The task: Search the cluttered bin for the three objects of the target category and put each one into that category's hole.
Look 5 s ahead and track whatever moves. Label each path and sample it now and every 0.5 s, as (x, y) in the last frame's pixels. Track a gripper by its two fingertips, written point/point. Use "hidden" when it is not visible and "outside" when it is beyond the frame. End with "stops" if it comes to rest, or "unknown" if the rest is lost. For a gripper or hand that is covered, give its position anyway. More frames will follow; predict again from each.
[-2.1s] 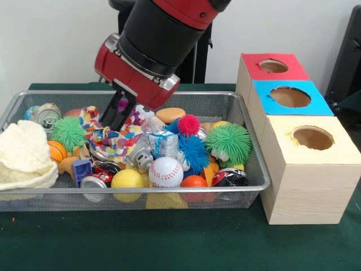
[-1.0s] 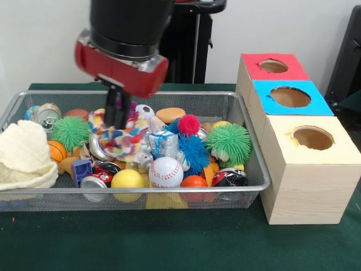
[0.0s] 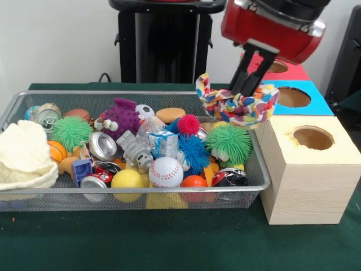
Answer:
multicolored polka-dot cloth: (239, 103) (254, 98) (280, 94) (297, 96) (299, 118) (307, 131) (318, 127) (313, 128) (303, 137) (299, 139) (297, 138)
gripper: (234, 93)/(234, 93) (251, 85)/(251, 85) (282, 79)/(282, 79) (301, 81)/(301, 81) (301, 109)/(301, 109) (314, 121)/(314, 121) (328, 115)/(328, 115) (321, 113)/(321, 113) (309, 126)/(309, 126) (304, 128)/(304, 128) (301, 126)/(301, 126)

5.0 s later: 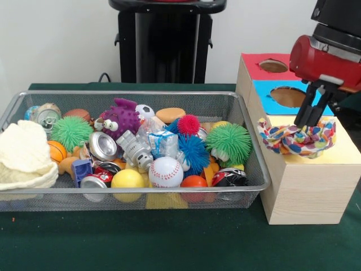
multicolored polka-dot cloth: (297, 138) (295, 128) (295, 115) (294, 109) (293, 105) (295, 113) (297, 119) (299, 122) (299, 126) (293, 133) (292, 133)
gripper: (301, 126)/(301, 126) (301, 115)/(301, 115) (306, 100)/(306, 100) (308, 94)/(308, 94) (308, 94)/(308, 94) (315, 115)/(315, 115) (317, 138)/(317, 138) (315, 145)/(315, 145) (316, 161)/(316, 161) (313, 174)/(313, 174) (313, 174)/(313, 174)

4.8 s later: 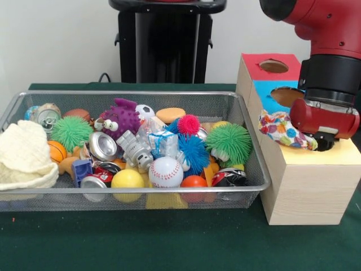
gripper: (313, 174)/(313, 174) (313, 174)/(313, 174) (313, 174)/(312, 174) (313, 174)/(312, 174) (313, 174)/(312, 174) (312, 174)/(311, 174) (312, 174)/(310, 173) (312, 169)/(305, 168) (312, 166)/(304, 165) (312, 164)/(303, 162) (311, 163)/(302, 161)

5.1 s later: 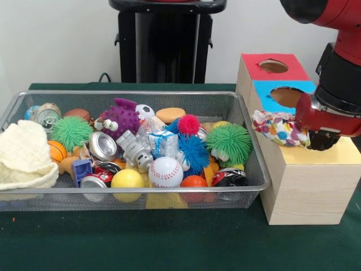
gripper: (311, 162)/(302, 161) (312, 157)/(304, 155) (317, 148)/(308, 147) (324, 146)/(305, 143) (340, 138)/(312, 132) (340, 135)/(311, 129) (316, 124)/(284, 117) (291, 122)/(259, 114) (290, 123)/(258, 114) (282, 116)/(252, 108) (264, 117)/(236, 110)

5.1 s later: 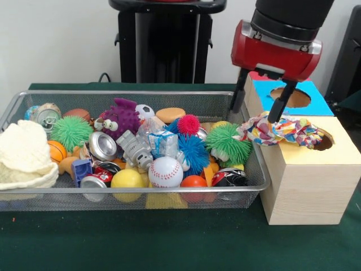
multicolored polka-dot cloth: (280, 129) (280, 130) (280, 130) (280, 130) (280, 130) (280, 130) (280, 132) (278, 136) (277, 138) stops
gripper: (263, 119)/(235, 112) (271, 130)/(242, 125) (274, 130)/(247, 125) (280, 123)/(253, 118) (276, 115)/(249, 111) (277, 116)/(252, 113) (289, 122)/(263, 119) (291, 133)/(265, 130) (285, 139)/(259, 136) (285, 141)/(260, 139) (285, 142)/(260, 139)

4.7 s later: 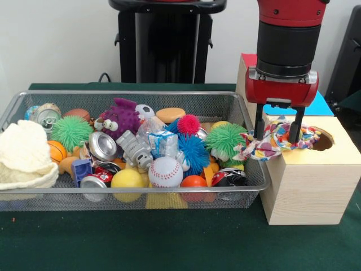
multicolored polka-dot cloth: (278, 139) (278, 139) (278, 139) (282, 132) (304, 119) (324, 118) (318, 136) (296, 142) (284, 139) (287, 132) (296, 129)
gripper: (285, 142)/(259, 139) (276, 141)/(270, 140) (273, 140)/(273, 140) (280, 136)/(280, 136) (317, 105)/(317, 105) (352, 104)/(352, 104) (336, 128)/(336, 128) (306, 136)/(306, 136) (295, 131)/(295, 131) (304, 123)/(304, 123) (314, 119)/(314, 119)

